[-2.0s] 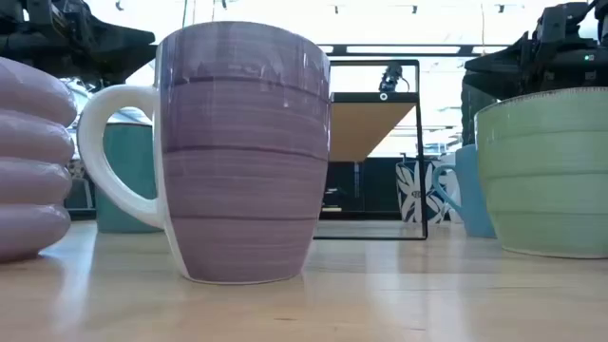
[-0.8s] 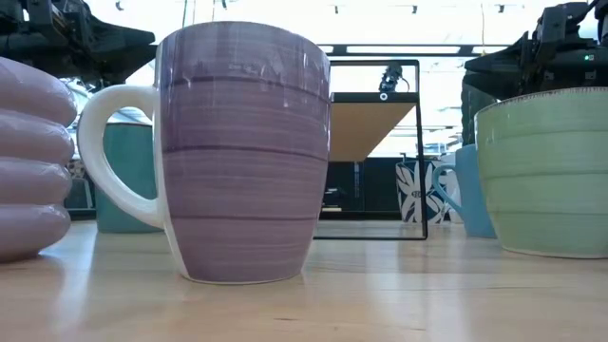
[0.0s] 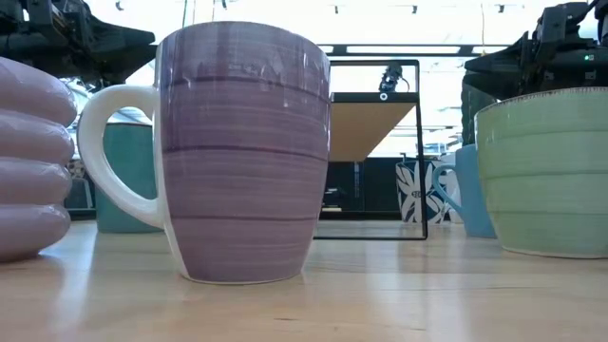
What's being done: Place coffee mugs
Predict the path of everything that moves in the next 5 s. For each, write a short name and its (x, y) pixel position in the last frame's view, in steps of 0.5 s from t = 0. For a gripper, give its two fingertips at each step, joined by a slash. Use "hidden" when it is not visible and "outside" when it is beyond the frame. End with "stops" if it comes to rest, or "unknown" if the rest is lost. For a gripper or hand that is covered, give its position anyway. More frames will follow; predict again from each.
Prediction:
robot's left gripper: (162, 51)/(156, 40) (162, 50)/(155, 36) (165, 66)/(159, 48) (154, 105)/(153, 91) (134, 108)/(137, 100) (118, 144)/(123, 141) (111, 150)/(117, 148) (124, 134)/(126, 132) (113, 149)/(117, 148) (107, 160)/(110, 161) (107, 161)/(112, 162)
robot's right gripper: (463, 68)/(462, 79) (466, 57)/(466, 70) (476, 32)/(475, 45) (448, 39)/(447, 50) (422, 41)/(421, 48) (400, 31)/(396, 38) (387, 41)/(384, 46) (387, 43)/(384, 49) (387, 54)/(383, 60) (385, 62)/(382, 64) (376, 74)/(374, 77)

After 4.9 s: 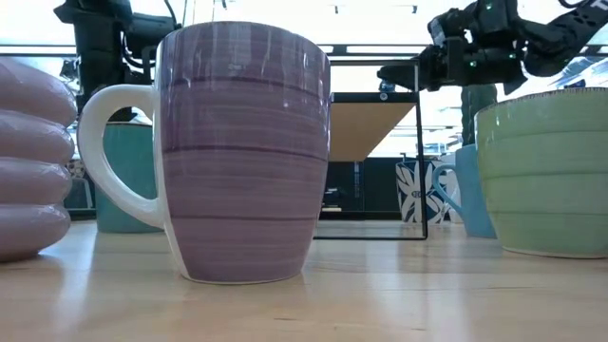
robot's left gripper: (107, 161)/(113, 161) (108, 161)/(113, 161) (106, 164)/(110, 162) (125, 178)/(126, 177) (141, 184)/(139, 184) (140, 184)/(140, 183) (141, 184)/(140, 183) (154, 164)/(154, 164) (185, 124)/(185, 124) (219, 106)/(218, 106) (252, 102)/(251, 102)
robot's right gripper: (380, 71)/(376, 74) (375, 89)/(373, 91) (380, 87)/(378, 90) (381, 79)/(377, 82) (382, 81)/(377, 84) (382, 81)/(377, 85) (382, 82)/(377, 85) (382, 83)/(378, 86) (383, 88)/(379, 91) (384, 91)/(381, 94) (385, 93)/(381, 96)

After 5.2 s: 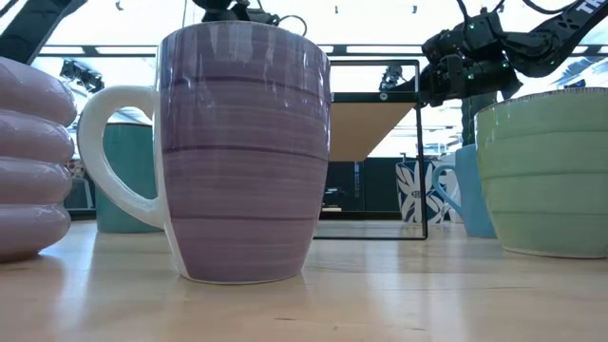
robot's left gripper: (260, 109)/(259, 108) (266, 119)/(264, 119) (269, 120)/(268, 119) (273, 119)/(271, 117) (274, 119)/(272, 118) (281, 106)/(280, 105) (270, 54)/(270, 49) (264, 88)/(264, 81) (249, 88)/(249, 82) (223, 97)/(221, 91) (215, 99)/(212, 92)
robot's right gripper: (385, 92)/(381, 96) (384, 89)/(380, 93) (383, 89)/(380, 92) (383, 89)/(380, 92) (383, 89)/(380, 92) (383, 89)/(380, 92) (384, 91)/(380, 95) (385, 94)/(382, 98) (378, 100)/(377, 104) (399, 106)/(401, 109) (432, 122)/(431, 123)

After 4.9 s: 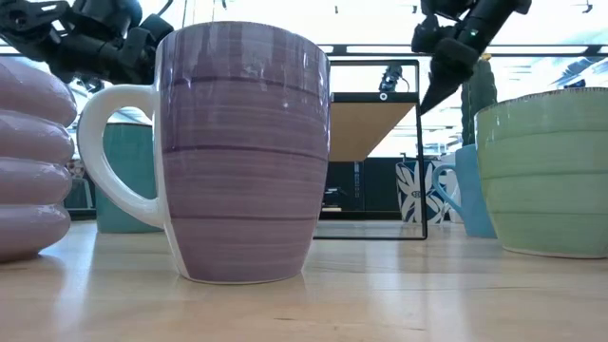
robot's left gripper: (216, 98)/(213, 92) (215, 100)/(212, 94) (210, 86)/(207, 81) (203, 111)/(201, 109) (201, 117)/(200, 113) (202, 116)/(200, 113) (203, 108)/(202, 105) (203, 110)/(201, 108) (201, 117)/(200, 115) stops
robot's right gripper: (421, 113)/(421, 115) (425, 138)/(423, 139) (441, 133)/(440, 135) (447, 132)/(445, 133) (464, 149)/(461, 149) (457, 154)/(454, 154) (452, 165)/(448, 164) (451, 175)/(447, 176) (444, 180)/(445, 181) (438, 185)/(439, 185) (439, 184)/(440, 184)

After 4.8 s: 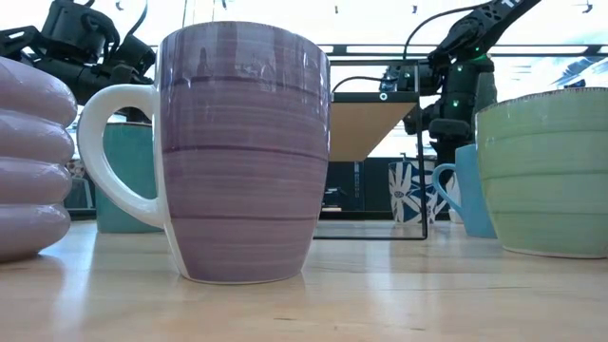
navy and white floral mug: (415, 192) (415, 193) (409, 171) (402, 139) (377, 114) hidden hidden hidden hidden hidden hidden
robot's right gripper: (440, 185)/(441, 185) (439, 183)/(439, 183) (433, 168)/(433, 168) (425, 130)/(425, 130) (397, 107)/(397, 107) (372, 115)/(371, 116) (366, 115)/(366, 116) (363, 114)/(362, 115) (363, 114)/(362, 115) (366, 107)/(365, 110) (369, 100)/(368, 104)

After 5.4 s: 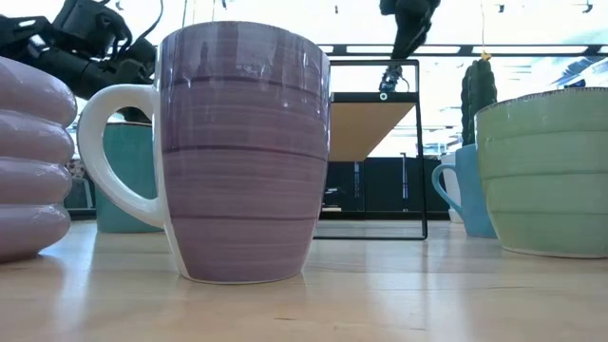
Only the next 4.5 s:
teal mug with white handle: (134, 178) (134, 178) (134, 178) (134, 178) (134, 178) (134, 178) (116, 174) (105, 168) (113, 165) (130, 169)
robot's left gripper: (199, 125)/(198, 122) (187, 117)/(186, 113) (165, 98)/(163, 90) (146, 111)/(149, 104) (130, 134)/(136, 127) (120, 158)/(127, 150) (114, 160)/(116, 157) (116, 158)/(116, 157) (137, 144)/(136, 143) (156, 144)/(155, 143)
robot's right gripper: (392, 58)/(395, 65) (415, 60)/(417, 66) (414, 50)/(414, 58) (400, 64)/(399, 69) (400, 70)/(397, 77) (396, 65)/(393, 73) (395, 63)/(391, 72) (395, 62)/(391, 71) stops

